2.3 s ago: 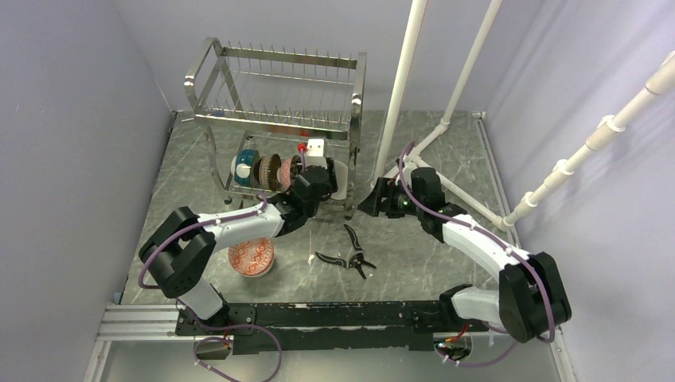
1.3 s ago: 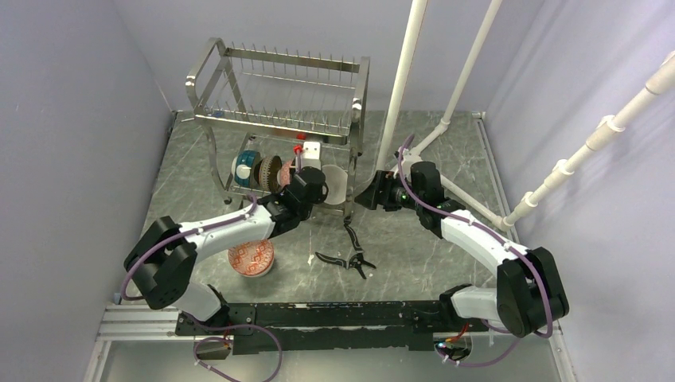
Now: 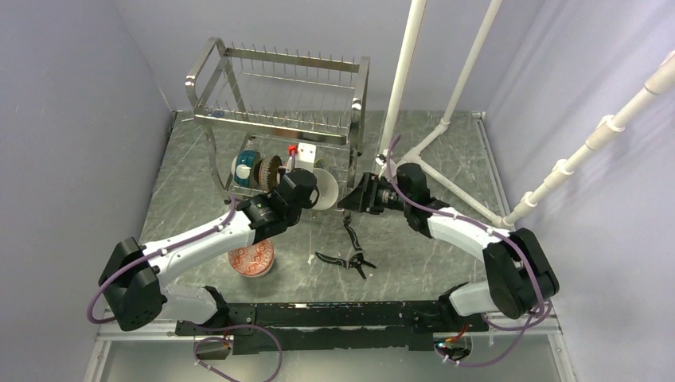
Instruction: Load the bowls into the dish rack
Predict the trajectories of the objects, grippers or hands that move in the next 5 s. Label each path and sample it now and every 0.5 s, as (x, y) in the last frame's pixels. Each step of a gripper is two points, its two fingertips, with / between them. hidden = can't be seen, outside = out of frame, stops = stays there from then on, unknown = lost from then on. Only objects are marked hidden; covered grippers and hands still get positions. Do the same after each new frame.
beige bowl with white inside: (322, 189) (319, 192) (319, 200) (324, 205) (328, 209) (329, 211) (330, 213) (326, 217) (320, 221) (320, 205) (321, 175)
robot's left gripper: (299, 179)/(299, 179) (294, 184)/(294, 184) (298, 191)/(298, 191) (296, 193)/(317, 194) (297, 208)/(323, 207) (314, 223)/(332, 222) (317, 217)/(331, 217) (316, 217)/(331, 216) (309, 220)/(324, 218) (301, 221)/(317, 220) (310, 181)/(326, 184)
robot's right gripper: (338, 204)/(348, 206) (323, 207)/(334, 212) (323, 210)/(330, 214) (330, 213)/(330, 213) (332, 212)/(333, 212) (333, 214)/(334, 214) (333, 215)/(334, 215) (334, 216)/(335, 216) (328, 214)/(337, 216) (332, 197)/(349, 196) (336, 177)/(354, 175)

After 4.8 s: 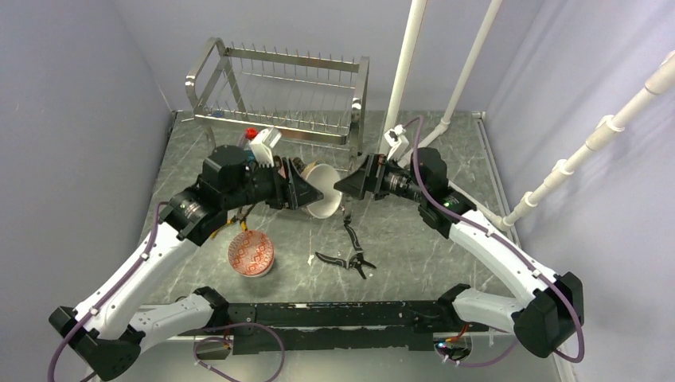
beige bowl with white inside: (321, 190) (322, 157) (323, 127) (321, 103) (320, 83) (325, 87) (330, 92) (331, 94) (331, 96) (314, 86) (320, 87)
robot's left gripper: (307, 192)/(322, 194) (310, 163)/(326, 167) (308, 129)/(327, 132) (305, 103)/(327, 107) (303, 90)/(327, 94) (306, 82)/(330, 89) (312, 80)/(334, 89) (315, 81)/(316, 82) (315, 78)/(323, 82) (321, 75)/(331, 80) (288, 70)/(317, 76)
robot's right gripper: (335, 185)/(353, 183) (335, 166)/(351, 163) (327, 135)/(340, 132) (322, 114)/(334, 113) (320, 111)/(335, 109) (325, 116)/(341, 114) (334, 128)/(350, 124) (348, 139)/(368, 135) (348, 140)/(369, 135) (349, 139)/(371, 134) (351, 143)/(374, 138)

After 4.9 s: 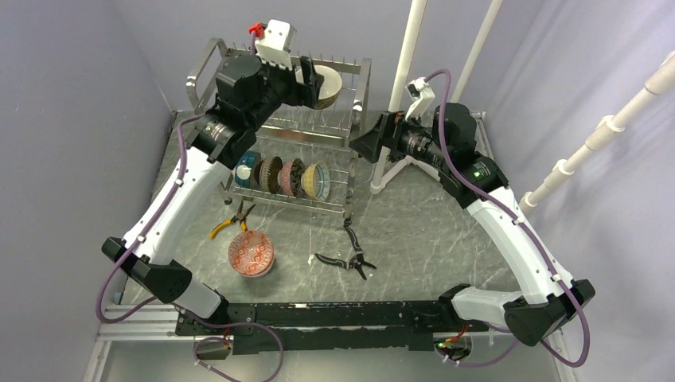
beige bowl with white inside: (321, 87) (319, 87) (319, 89) (311, 82) (336, 88) (333, 89) (325, 89) (320, 96) (319, 103) (323, 111) (321, 121)
robot's left gripper: (292, 68)/(322, 77) (287, 91)/(307, 89) (301, 89)/(302, 89) (290, 77)/(290, 77) (318, 71)/(318, 71) (312, 70)/(312, 70) (310, 76)/(310, 77) (313, 89)/(313, 89) (310, 101)/(311, 102) (310, 109)/(319, 120) (293, 112)/(315, 140)

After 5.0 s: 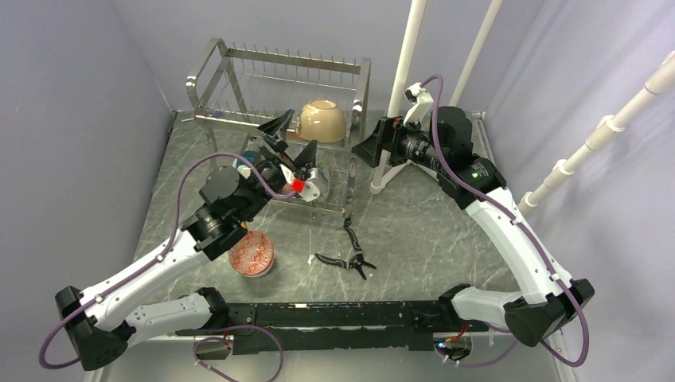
red patterned bowl with blue-white outside: (251, 254) (251, 254) (251, 254) (251, 254) (251, 254) (251, 254) (251, 253) (257, 238) (272, 237) (287, 239) (291, 237)
white bowl with orange floral pattern: (252, 259) (252, 259) (252, 259) (252, 259) (252, 259) (252, 259) (252, 259) (258, 244) (273, 242) (288, 247) (290, 248)
robot's left gripper: (294, 111)/(316, 139) (273, 132)/(300, 165) (248, 189)/(280, 203) (241, 233)/(273, 229) (228, 247)/(256, 234) (219, 258)/(240, 243) (222, 260)/(234, 250) (240, 248)/(240, 248) (254, 243)/(254, 243) (269, 241)/(270, 241) (273, 235)/(273, 235)
robot's right gripper: (354, 148)/(378, 143) (353, 148)/(377, 143) (355, 176)/(378, 170) (355, 197)/(376, 193) (355, 210)/(376, 207) (355, 210)/(376, 207) (354, 211)/(375, 208) (354, 212)/(374, 209) (353, 212)/(374, 210) (350, 214)/(369, 211) (343, 218)/(362, 215)

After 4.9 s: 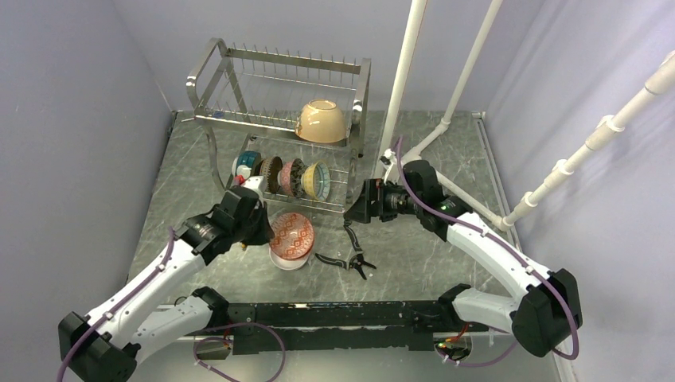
red patterned bowl with blue-white outside: (291, 236) (294, 243) (294, 245) (293, 246) (295, 245) (304, 241) (321, 232) (331, 221) stops
robot's left gripper: (272, 234)/(272, 234) (277, 239)/(277, 239) (278, 241)/(278, 241) (273, 240)/(278, 241) (260, 233)/(288, 232) (278, 235)/(302, 231) (293, 235)/(311, 226) (307, 232)/(320, 222) (317, 225)/(326, 216) (315, 231)/(326, 220) (312, 234)/(324, 222)
robot's right gripper: (345, 216)/(364, 213) (328, 243)/(343, 239) (312, 242)/(323, 240) (313, 241)/(313, 241) (310, 236)/(311, 236) (321, 235)/(321, 235) (342, 220)/(343, 220) (347, 215)/(347, 215) (342, 213)/(342, 213) stops

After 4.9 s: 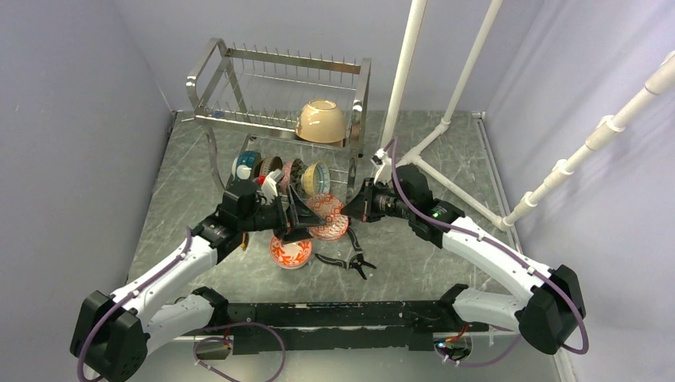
red patterned bowl with blue-white outside: (327, 217) (328, 215) (329, 213) (328, 214) (323, 214) (309, 203) (294, 188) (285, 158) (282, 116) (283, 77) (278, 72)
robot's left gripper: (313, 234)/(325, 222) (311, 231)/(322, 220) (316, 223)/(326, 212) (319, 220)/(325, 212) (313, 221)/(321, 213) (295, 201)/(308, 197) (279, 190)/(295, 189) (270, 161)/(287, 165) (266, 112)/(285, 118) (267, 73)/(291, 79) (262, 58)/(286, 74)
robot's right gripper: (343, 210)/(343, 210) (345, 207)/(346, 207) (344, 208)/(344, 208) (343, 208)/(344, 208) (338, 200)/(351, 200) (343, 194)/(358, 193) stops

